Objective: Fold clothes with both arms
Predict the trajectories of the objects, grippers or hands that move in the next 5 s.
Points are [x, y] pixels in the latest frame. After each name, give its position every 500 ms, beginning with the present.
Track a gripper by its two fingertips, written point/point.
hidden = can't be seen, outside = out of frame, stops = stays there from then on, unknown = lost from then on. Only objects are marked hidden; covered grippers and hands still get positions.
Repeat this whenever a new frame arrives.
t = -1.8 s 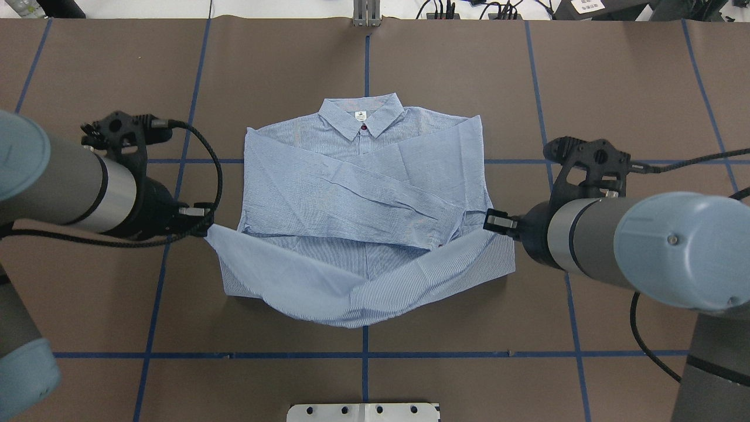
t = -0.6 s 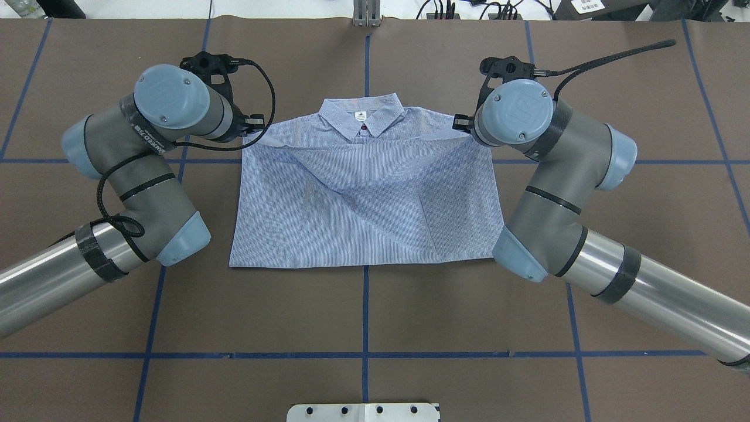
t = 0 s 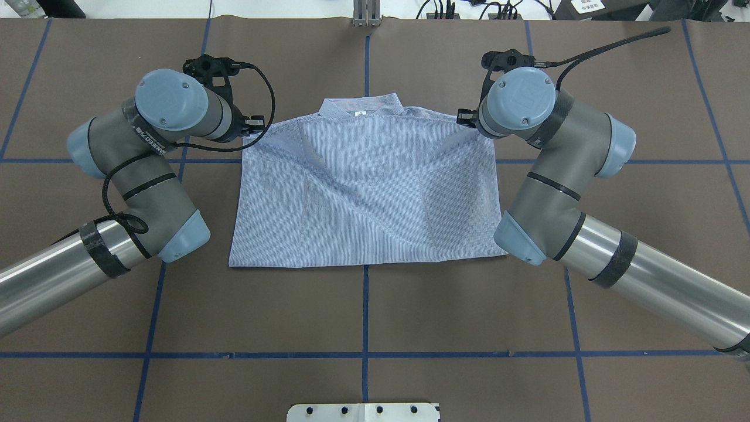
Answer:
robot's left gripper: [245, 131]/[246, 131] [232, 124]/[257, 123] [236, 186]/[276, 185] [251, 234]/[291, 231] [235, 242]/[276, 239] [225, 247]/[265, 244] [221, 250]/[261, 247] [226, 253]/[262, 251] [234, 253]/[261, 251] [248, 251]/[248, 251] [223, 227]/[223, 227]
robot's right gripper: [484, 126]/[484, 126] [485, 109]/[509, 112] [514, 106]/[557, 104] [524, 106]/[566, 104] stops

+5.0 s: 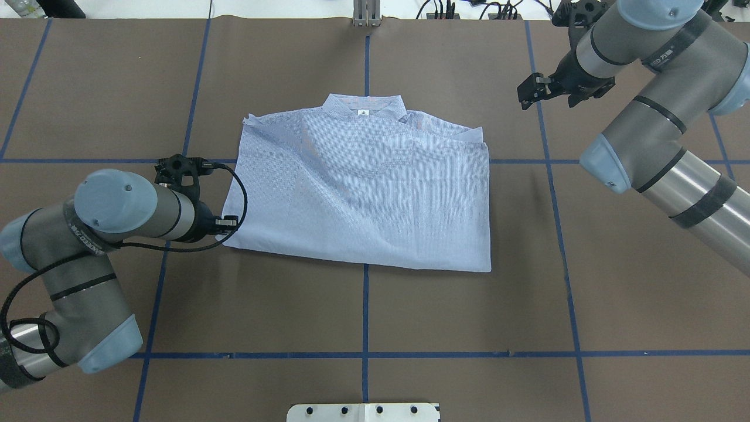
light blue striped shirt: [361, 184] [336, 181] [300, 158] [296, 156] stops
robot's left gripper: [225, 229]/[225, 229] [191, 159]/[192, 159] [188, 84]/[189, 84] [179, 64]/[197, 67] [160, 73]/[200, 78] stops
robot's right gripper: [523, 106]/[566, 104] [523, 106]/[566, 104] [521, 106]/[564, 104] [477, 116]/[520, 121] [397, 170]/[437, 187] [376, 206]/[413, 224] [389, 208]/[413, 217] [395, 203]/[413, 210] [394, 200]/[408, 206] [394, 204]/[402, 208] [400, 211]/[400, 211]

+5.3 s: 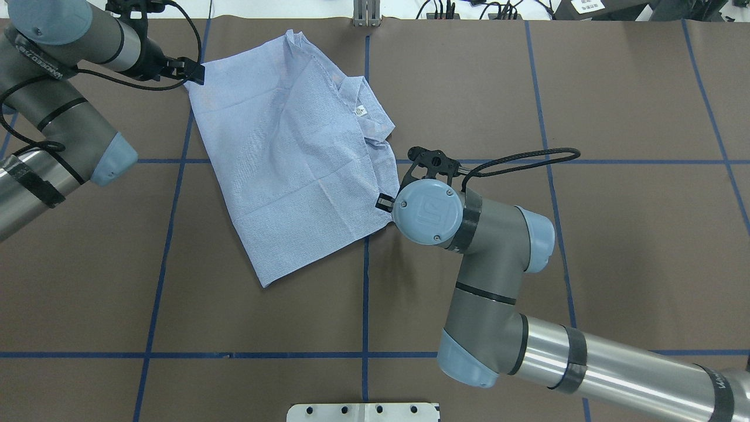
light blue striped shirt: [293, 155] [293, 155] [293, 155] [293, 155] [293, 155] [293, 155] [293, 155] [302, 168] [313, 183] [318, 189] [319, 190]
robot's left gripper: [162, 76]/[202, 81] [165, 78]/[206, 82] [168, 80]/[208, 84] [169, 81]/[209, 84] [169, 81]/[209, 84] [169, 81]/[209, 84] [169, 81]/[209, 84] [173, 84]/[213, 87] [194, 107]/[233, 107] [217, 197]/[256, 193] [222, 274]/[263, 265]
robot's right gripper: [407, 213]/[408, 213] [425, 233]/[426, 233] [391, 205]/[414, 213] [387, 196]/[415, 206] [390, 203]/[409, 209] [392, 208]/[407, 213] [399, 211]/[399, 211] [404, 225]/[404, 225] [401, 265]/[401, 265] [403, 273]/[403, 273] [403, 273]/[403, 273]

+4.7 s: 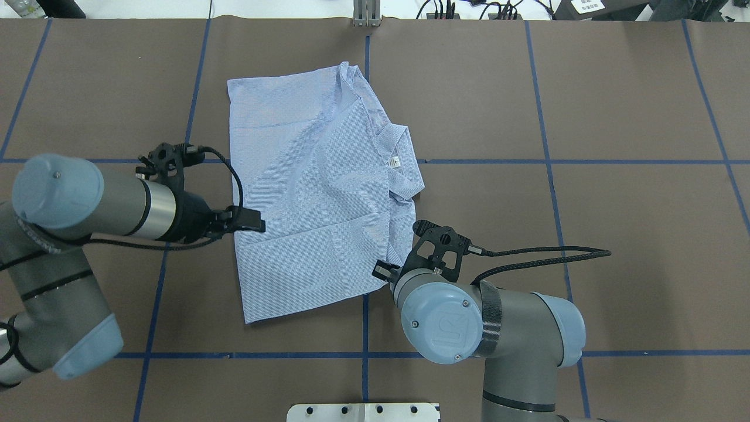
light blue striped shirt: [319, 190] [319, 190] [319, 190] [319, 190] [319, 190] [319, 190] [319, 190] [319, 190] [319, 190] [332, 215] [349, 248]
robot's left gripper: [223, 229]/[263, 225] [222, 290]/[262, 278] [235, 308]/[264, 299] [244, 316]/[266, 310] [245, 321]/[265, 315] [248, 322]/[264, 317] [252, 321]/[266, 317] [253, 321]/[265, 318] [258, 319]/[258, 319] [268, 320]/[268, 320] [265, 341]/[266, 341]
robot's right gripper: [403, 273]/[403, 273] [403, 273]/[403, 273] [403, 271]/[403, 271] [404, 272]/[404, 272] [405, 272]/[405, 272] [405, 272]/[405, 272] [405, 272]/[405, 272] [405, 272]/[405, 272] [405, 272]/[406, 272] [419, 279]/[419, 279] [439, 324]/[439, 325]

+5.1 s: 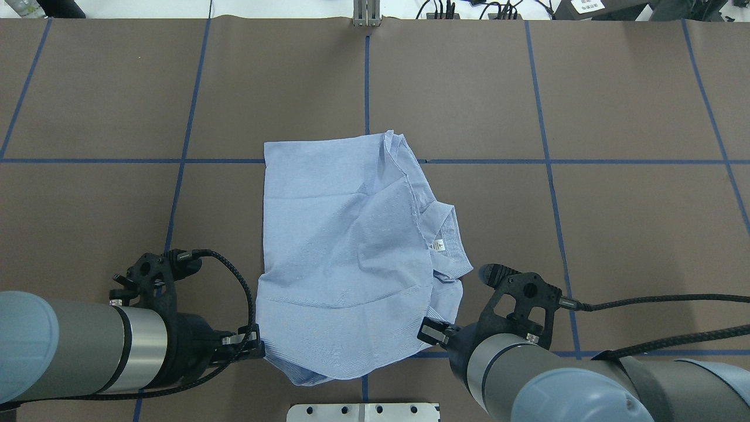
light blue striped shirt: [353, 256] [353, 245] [354, 223] [348, 206] [340, 192] [340, 187] [340, 182] stops
robot's left gripper: [263, 347]/[263, 347] [271, 328]/[271, 328] [279, 225]/[279, 225] [270, 156]/[270, 156] [277, 133]/[277, 133] [264, 121]/[264, 121] [250, 110]/[272, 110] [188, 110]/[232, 120] [45, 82]/[92, 107] outside outside
robot's right gripper: [445, 329]/[445, 329] [443, 295]/[443, 295] [421, 212]/[421, 212] [401, 154]/[402, 154] [402, 134]/[402, 134] [409, 136]/[410, 136] [404, 122]/[431, 127] [452, 101]/[497, 102] [580, 115]/[626, 104] [707, 162]/outside outside

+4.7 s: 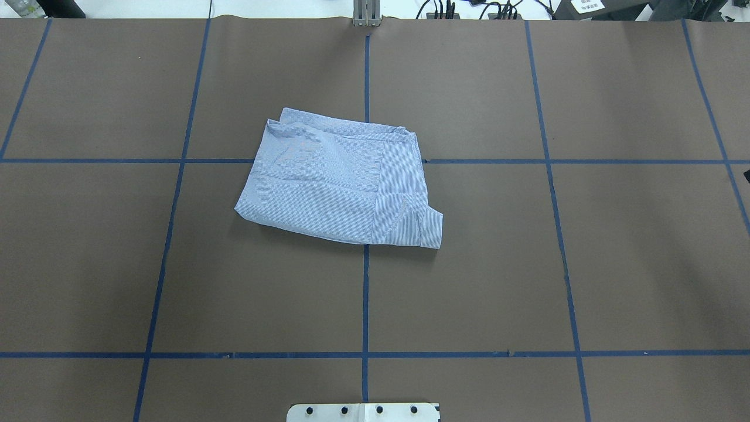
robot's right gripper: [744, 178]/outside outside outside outside stops

